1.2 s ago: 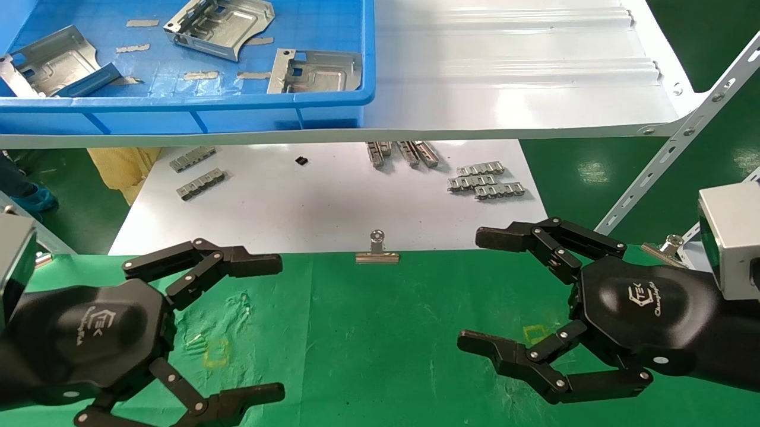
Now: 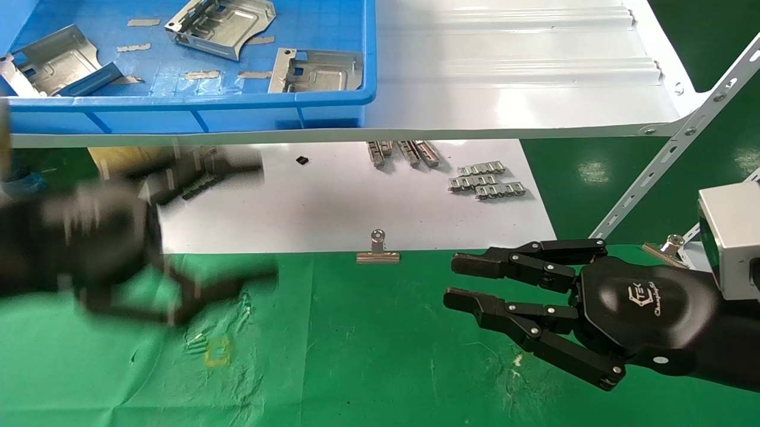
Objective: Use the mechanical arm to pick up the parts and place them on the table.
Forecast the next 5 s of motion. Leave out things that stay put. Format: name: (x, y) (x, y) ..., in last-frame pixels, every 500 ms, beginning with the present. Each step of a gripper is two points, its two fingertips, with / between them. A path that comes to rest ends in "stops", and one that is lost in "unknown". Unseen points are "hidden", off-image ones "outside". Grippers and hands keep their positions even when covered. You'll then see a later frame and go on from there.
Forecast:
silver sheet-metal bracket: (221, 24) (221, 24) (221, 24) (221, 24) (225, 60) (231, 119) (237, 179) (219, 272) (205, 339) (206, 354) (208, 356)
robot's left gripper: (282, 204)/(263, 129) outside (221, 13)/outside (217, 10)/outside (210, 0)/outside outside (243, 87)/(240, 78) (222, 251)/(222, 242) (216, 311)/(217, 303) (219, 320)/(220, 309) (223, 300)/(222, 274)
robot's right gripper: (488, 298)/(491, 266) (486, 285)/(487, 277) (486, 283)/(487, 278) (487, 294)/(490, 268) (493, 313)/(499, 255) (501, 326)/(507, 248) stops

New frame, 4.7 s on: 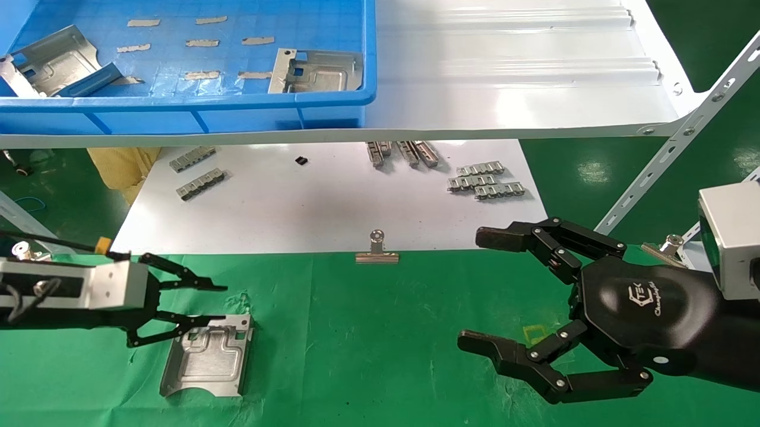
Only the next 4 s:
robot's left gripper: (222, 309)/(223, 294) (222, 302)/(220, 268) (237, 307)/(232, 255) (258, 305)/(250, 244) (272, 313)/(263, 243) (278, 349)/(274, 259) (279, 391)/(280, 281) (279, 383)/(279, 277) (279, 381)/(278, 276)

